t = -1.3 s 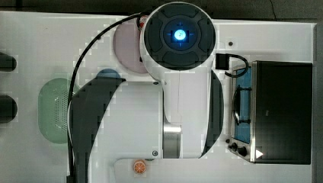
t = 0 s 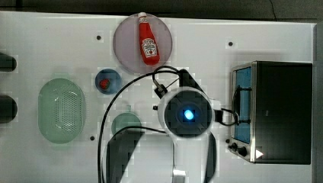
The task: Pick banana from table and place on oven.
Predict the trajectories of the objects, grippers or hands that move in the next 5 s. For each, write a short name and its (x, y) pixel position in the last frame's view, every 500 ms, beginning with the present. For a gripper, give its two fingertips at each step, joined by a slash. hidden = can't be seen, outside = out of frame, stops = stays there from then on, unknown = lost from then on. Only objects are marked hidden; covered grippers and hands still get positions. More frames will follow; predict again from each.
peeled yellow banana: hidden hidden hidden hidden hidden hidden hidden (188, 85) (247, 98) (282, 113) (282, 116)
gripper: (184, 120)/(165, 96) (178, 116)/(162, 97) (177, 117)/(164, 100) (176, 122)/(164, 108) (171, 110)/(166, 104) (173, 107)/(168, 100) (177, 106)/(170, 98) (193, 99)/(183, 86) (260, 100)/(253, 91) (302, 130)/(294, 120) (314, 131)/(294, 111)

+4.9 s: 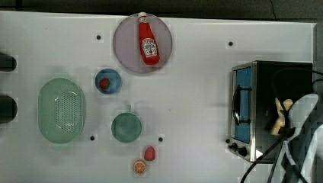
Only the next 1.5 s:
peeled yellow banana: (282, 116) hidden hidden (288, 122)
gripper: (311, 130)/(296, 113) (308, 120)/(285, 99) (259, 119)/(235, 93) (207, 124)/(178, 91)

